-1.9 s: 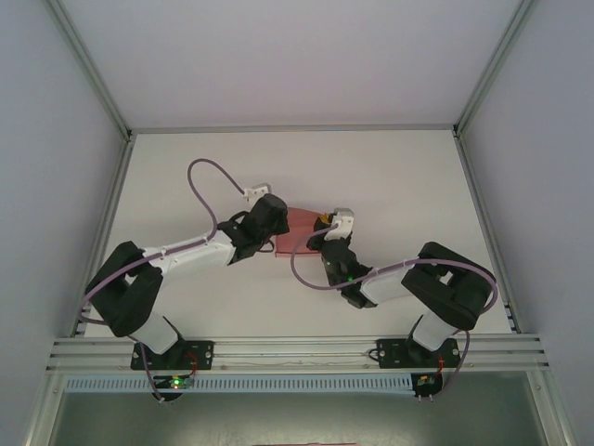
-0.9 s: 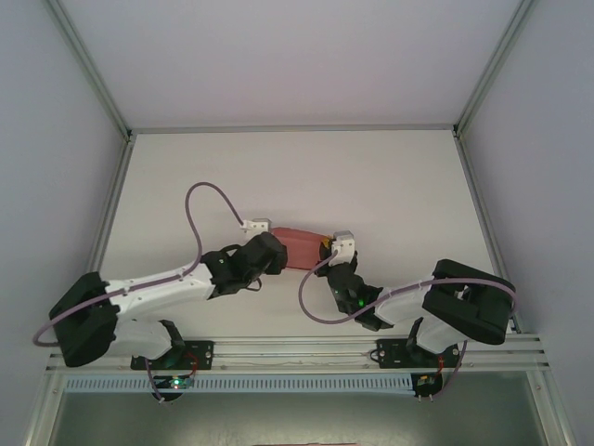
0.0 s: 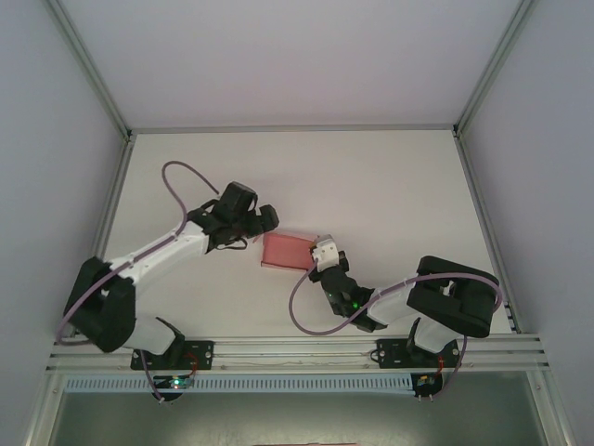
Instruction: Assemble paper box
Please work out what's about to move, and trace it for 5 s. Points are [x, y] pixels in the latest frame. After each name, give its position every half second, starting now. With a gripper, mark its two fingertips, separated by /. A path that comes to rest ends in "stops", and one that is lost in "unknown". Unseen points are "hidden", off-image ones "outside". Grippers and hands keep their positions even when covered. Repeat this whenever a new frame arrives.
pink paper box: [289, 251] [292, 243] [292, 245] [293, 245] [292, 246] [291, 245] [295, 239] [308, 229] [318, 234] stops
robot's left gripper: [243, 229]/[272, 218] [261, 237]/[280, 230] [267, 237]/[279, 233] [272, 235]/[278, 233] [270, 238]/[274, 236] [268, 238]/[271, 237] [267, 237]/[271, 235] [259, 192]/[285, 214] [293, 224]/[297, 261] [301, 222]/[303, 249] [302, 230]/[303, 245]
robot's right gripper: [315, 242]/[316, 242] [308, 262]/[318, 255] [304, 288]/[327, 263] [326, 237]/[354, 237] [310, 235]/[335, 239] [301, 229]/[320, 235] [306, 229]/[314, 233] [323, 214]/[328, 221] [334, 223]/[336, 234] [333, 227]/[335, 238] [339, 212]/[343, 239]

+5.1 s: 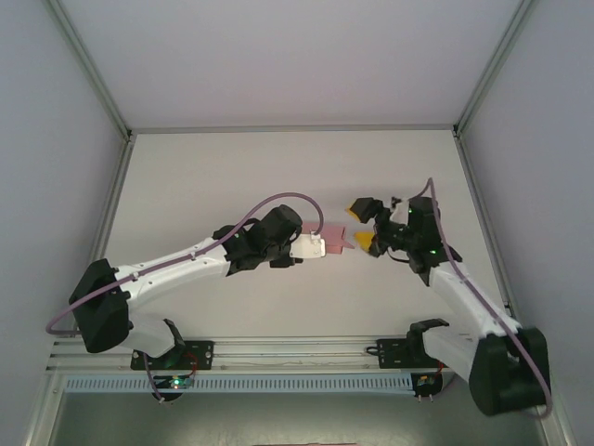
pink paper box: [319, 237] [305, 247] [304, 246] [304, 249] [304, 249] [303, 250] [303, 250] [304, 252] [301, 252] stops
robot's left gripper: [300, 233]/[302, 249] [292, 244]/[295, 257] [293, 245]/[296, 257] [294, 246]/[296, 257] [294, 246]/[296, 256] [293, 247]/[296, 257] [293, 247]/[296, 257] [295, 232]/[304, 253] [257, 226]/[279, 244] [263, 231]/[274, 238] [273, 236]/[273, 236]
robot's right gripper: [347, 207]/[355, 230] [349, 221]/[367, 220] [329, 230]/[343, 224] [330, 234]/[338, 230] [335, 236]/[335, 236] [332, 235]/[332, 235] stops

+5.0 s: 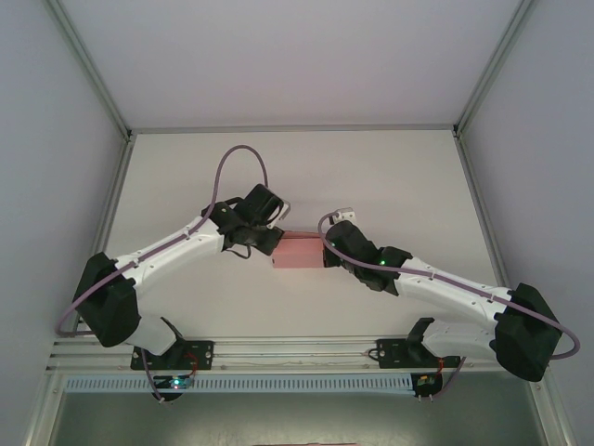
robot's left gripper: [273, 236]/[273, 236] [275, 237]/[275, 237] [275, 239]/[275, 239] [271, 238]/[272, 238] [268, 241]/[269, 241] [268, 244]/[268, 244] [267, 246]/[267, 246] [269, 246]/[270, 246] [274, 244]/[274, 244] [272, 250]/[272, 250] [271, 252]/[271, 252]

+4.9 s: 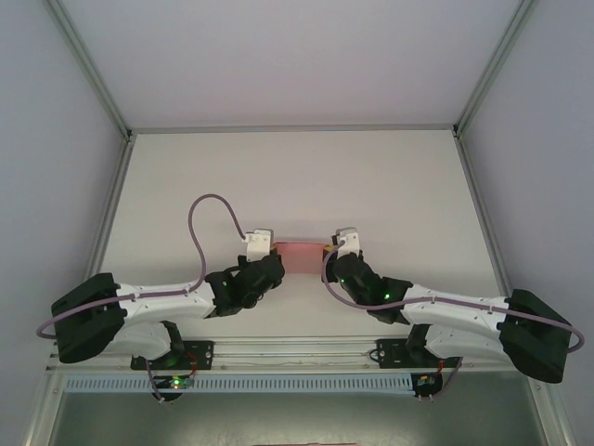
robot's left gripper: [271, 251]/[271, 251] [270, 253]/[271, 253] [276, 252]/[276, 252] [281, 250]/[282, 250] [282, 250]/[284, 250] [273, 262]/[294, 268] [259, 250]/[291, 251] [266, 254]/[287, 247] [266, 253]/[288, 244] [276, 249]/[288, 243] [280, 246]/[286, 242]
robot's right gripper: [325, 248]/[326, 248] [324, 251]/[324, 251] [316, 253]/[333, 248] [337, 232]/[355, 233] [335, 241]/[347, 244] [336, 243]/[346, 246] [333, 245]/[343, 248] stops

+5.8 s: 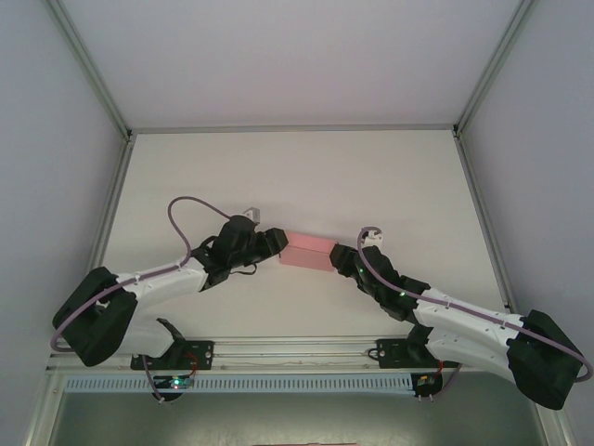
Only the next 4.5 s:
robot's left gripper: [276, 242]/[287, 236] [285, 234]/[287, 232] [286, 234]/[293, 228] [267, 220]/[292, 210] [196, 242]/[230, 231] [190, 250]/[223, 238] [185, 253]/[218, 241] [186, 247]/[220, 235] [156, 221]/[189, 208] [169, 219]/[203, 216]
robot's right gripper: [334, 248]/[342, 250] [335, 248]/[343, 250] [337, 248]/[345, 250] [337, 245]/[356, 246] [302, 250]/[324, 225] [308, 252]/[315, 237] [305, 247]/[305, 234] [306, 260]/[310, 227] [364, 209]/[398, 193] [373, 222]/[404, 213]

